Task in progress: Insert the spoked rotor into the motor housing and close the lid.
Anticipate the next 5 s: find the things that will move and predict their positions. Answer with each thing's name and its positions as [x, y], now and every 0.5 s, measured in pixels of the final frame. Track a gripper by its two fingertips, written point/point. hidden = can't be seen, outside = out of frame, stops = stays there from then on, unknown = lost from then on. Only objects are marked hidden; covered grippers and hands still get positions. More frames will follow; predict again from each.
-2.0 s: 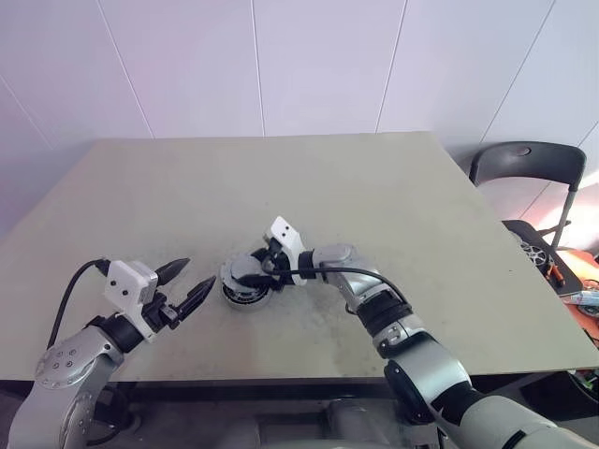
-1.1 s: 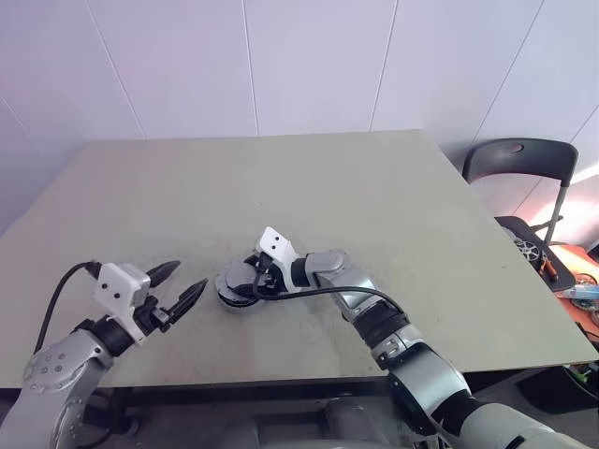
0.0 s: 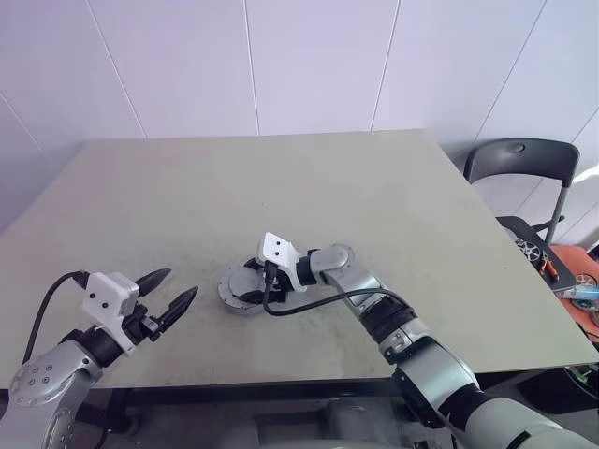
round gray motor lid: [243, 285] [244, 285] [247, 283] [259, 281] [260, 285] [261, 287] [263, 286] [266, 287] [267, 287] stops
round gray motor housing: [243, 295] [244, 294] [247, 292] [259, 292] [260, 293] [261, 294] [263, 294] [266, 294] [268, 294] stops
left gripper: [171, 269]/[197, 286] [173, 267]/[200, 283] [181, 263]/[207, 281] [181, 265]/[206, 283] [180, 265]/[206, 283] [183, 265]/[209, 282] [201, 254]/[226, 272] [237, 261]/[257, 281] [249, 272]/[266, 282] [261, 284]/[275, 283] [266, 288]/[278, 283]
right gripper: [236, 297]/[243, 266] [239, 297]/[244, 265] [241, 294]/[247, 262] [255, 292]/[258, 261] [256, 295]/[258, 265] [257, 297]/[259, 267] [258, 297]/[260, 267] [261, 298]/[263, 268] [263, 298]/[265, 268] [264, 298]/[268, 268] [265, 299]/[270, 269]

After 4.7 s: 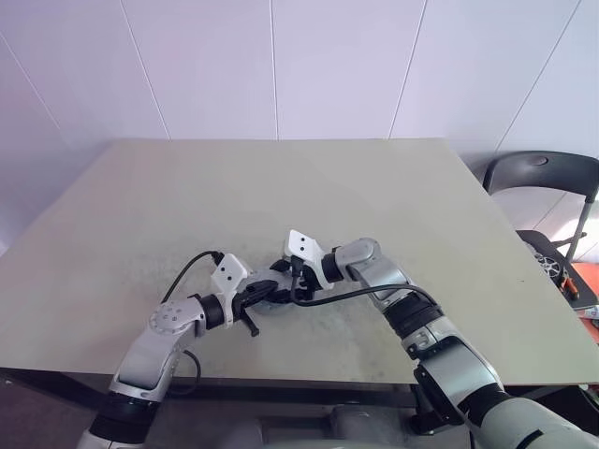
round gray motor lid: [270, 287] [272, 288] [276, 290] [278, 291] [277, 292] [270, 295] [261, 298] [254, 299] [245, 300] [236, 285] [225, 258]
round gray motor housing: [271, 295] [273, 296] [277, 297] [279, 297] [277, 299] [270, 301] [261, 303] [254, 304] hidden hidden hidden
left gripper: [266, 288]/[278, 283] [266, 288]/[278, 283] [266, 289]/[278, 282] [267, 289]/[278, 282] [266, 289]/[277, 282] [264, 289]/[274, 281] [259, 289]/[269, 280] [246, 286]/[255, 278] [224, 266]/[230, 257] [203, 250]/[208, 244] [200, 249]/[204, 239]
right gripper: [265, 298]/[269, 268] [266, 299]/[272, 269] [268, 300]/[276, 270] [276, 290]/[288, 265] [285, 289]/[301, 273] [278, 311]/[290, 298] [271, 309]/[281, 300] [268, 304]/[277, 300] [261, 299]/[269, 298] [251, 279]/[258, 280] [240, 255]/[247, 258]

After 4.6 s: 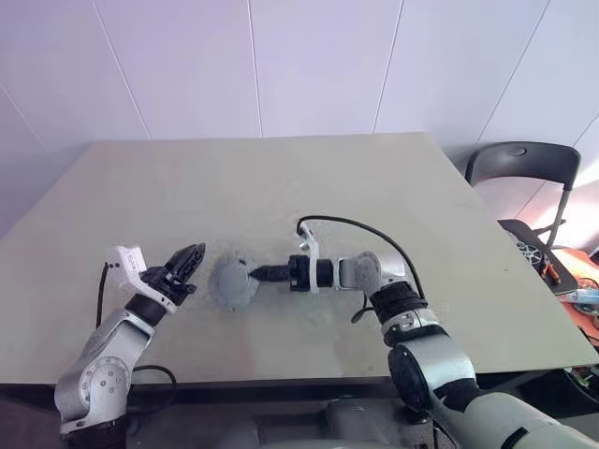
round gray motor lid: [234, 282] [223, 253] [221, 252] [219, 252] [217, 250] [214, 244] [215, 241] [213, 238] [161, 238] [147, 251] [146, 255]
round gray motor housing: hidden hidden hidden hidden hidden hidden hidden hidden [151, 244] [149, 256] [148, 261]
left gripper: [199, 249]/[205, 243] [200, 249]/[204, 238] [206, 248]/[210, 237] [212, 247]/[217, 236] [219, 244]/[223, 234] [222, 238]/[227, 229] [222, 236]/[226, 226] [218, 232]/[222, 223] [166, 233]/[168, 223] [153, 247]/[154, 237] [129, 258]/[131, 244]
right gripper: [249, 274]/[256, 275] [238, 250]/[245, 254] [237, 249]/[245, 253] [237, 248]/[245, 252] [236, 245]/[244, 251] [234, 237]/[242, 246] [236, 231]/[243, 243] [239, 219]/[244, 232] [236, 200]/[242, 212] [219, 195]/[227, 203] [214, 197]/[223, 204]

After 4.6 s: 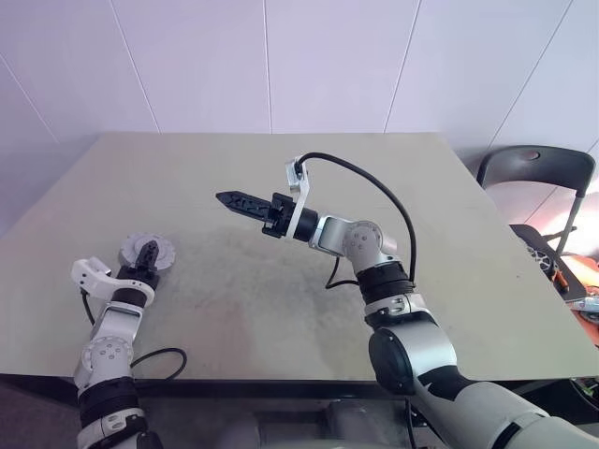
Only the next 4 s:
left gripper: [153, 250]/[154, 240] [123, 259]/[126, 245] [93, 269]/[97, 250] [59, 231]/[94, 211] [139, 217]/[180, 227] [184, 197]/[218, 217] [199, 201]/[230, 222] [213, 205]/[241, 226] [219, 210]/[246, 233]
right gripper: [215, 195]/[224, 201] [214, 198]/[223, 204] [212, 201]/[222, 208] [221, 196]/[237, 192] [260, 216]/[279, 202] [296, 221]/[316, 207] [302, 219]/[324, 204] [309, 216]/[331, 202] [310, 217]/[332, 202]

